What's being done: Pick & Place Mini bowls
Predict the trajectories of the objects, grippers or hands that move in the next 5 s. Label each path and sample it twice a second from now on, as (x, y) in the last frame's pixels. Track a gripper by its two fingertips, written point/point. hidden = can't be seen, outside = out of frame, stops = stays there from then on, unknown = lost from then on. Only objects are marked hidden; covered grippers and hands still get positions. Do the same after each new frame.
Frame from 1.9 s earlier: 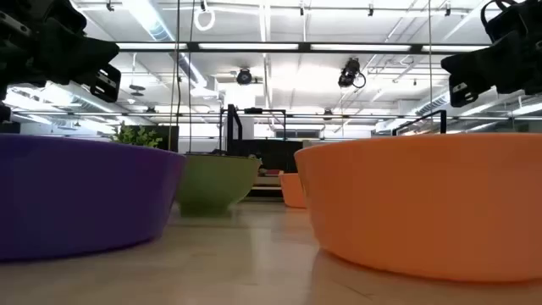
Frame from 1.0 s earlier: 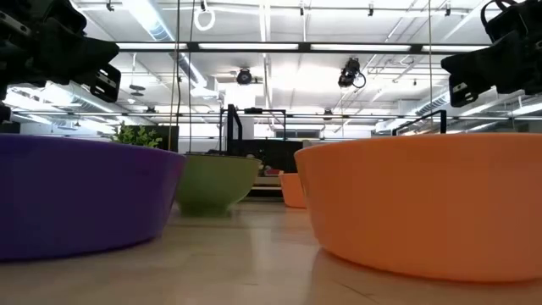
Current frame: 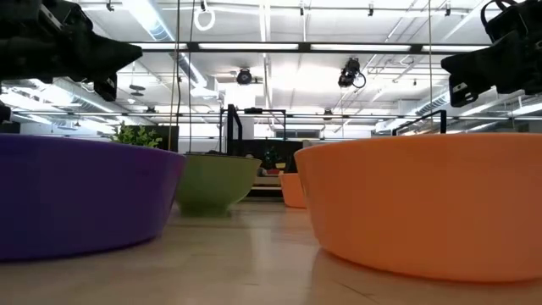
green mini bowl: (213, 184) (213, 184) (213, 184) (213, 184) (213, 184) (213, 184) (233, 172) (257, 157) (315, 108) (326, 136) (323, 155)
robot's left gripper: (142, 54)/(141, 53) (128, 4)/(126, 2) (229, 45)/(227, 42) (218, 109)/(191, 99) (226, 149)/(218, 145) (223, 166)/(222, 165) (222, 168)/(222, 169) (258, 111)/(258, 111) (319, 82)/(319, 82) (330, 121)/(330, 121) (326, 143)/(327, 144)

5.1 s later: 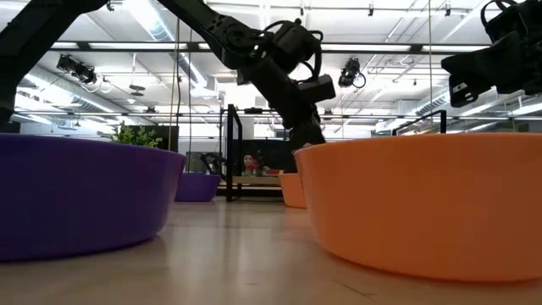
robot's left gripper: (324, 145)/(324, 145) (325, 153)/(325, 154) (326, 157)/(326, 158) (328, 155)/(328, 156) (332, 147)/(332, 148) (331, 144)/(332, 146) (330, 143)/(332, 149) (321, 123)/(325, 130) (299, 106)/(297, 102) (335, 138)/(339, 139) (333, 165)/(336, 168)

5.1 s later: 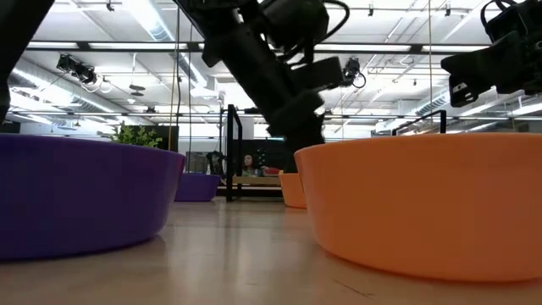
orange mini bowl: (314, 191) (314, 191) (304, 186) (281, 164) (266, 153) (261, 162) stops
robot's left gripper: (330, 171)/(333, 174) (325, 177)/(327, 179) (316, 173)/(317, 173) (296, 119)/(296, 119) (276, 148)/(276, 148) (272, 158)/(272, 158) (270, 154)/(273, 156) (273, 148)/(278, 152) (296, 105)/(300, 107) (259, 60)/(259, 57) (220, 45)/(217, 38)

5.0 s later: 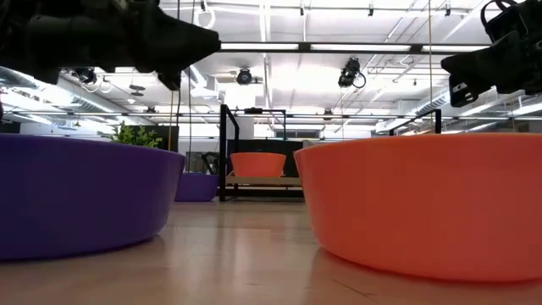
purple mini bowl: hidden hidden hidden hidden hidden hidden hidden (408, 119) (384, 140) hidden hidden
robot's left gripper: (220, 45)/(217, 38) (198, 42)/(192, 35) (220, 61)/(220, 58) stops
robot's right gripper: (445, 64)/(444, 65) (445, 63)/(444, 64) (443, 10)/(441, 12) (409, 81)/(409, 81) (485, 151)/(480, 152) (508, 183)/(493, 181) (504, 186)/(500, 185) (439, 122)/(439, 122) (384, 129)/(384, 129) (391, 160)/(391, 160) (382, 158)/(382, 157)

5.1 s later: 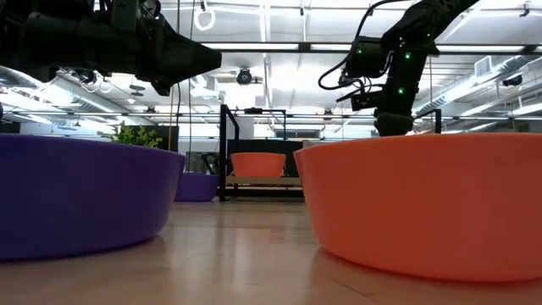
olive green mini bowl: hidden hidden hidden hidden hidden hidden hidden hidden hidden (390, 147) (340, 117)
robot's right gripper: (381, 158)/(381, 156) (379, 132)/(380, 131) (375, 47)/(373, 50) outside (467, 2)/(452, 12) (515, 111)/(472, 117) (488, 158)/(461, 155) (482, 167)/(467, 165) (473, 166)/(470, 165) (436, 134)/(436, 134) (351, 106)/(351, 106)

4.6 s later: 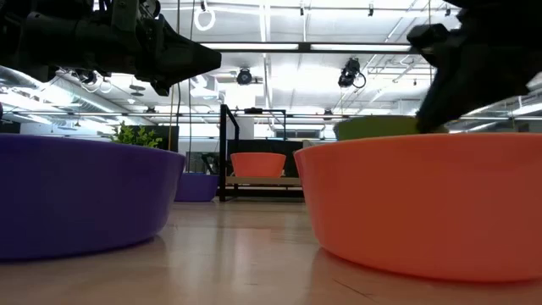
olive green mini bowl: (390, 147) (327, 110) (324, 124) (322, 139) (321, 144) (322, 146) (322, 149) (320, 152) stops
robot's right gripper: (420, 126)/(419, 126) (337, 99)/(337, 99) (321, 120)/(321, 120) (324, 126)/(324, 126) (326, 134)/(326, 134) (323, 134)/(323, 134) (323, 135)/(323, 135) (322, 138)/(322, 138) (323, 142)/(322, 141) (323, 143)/(322, 140) (314, 126)/(314, 125)

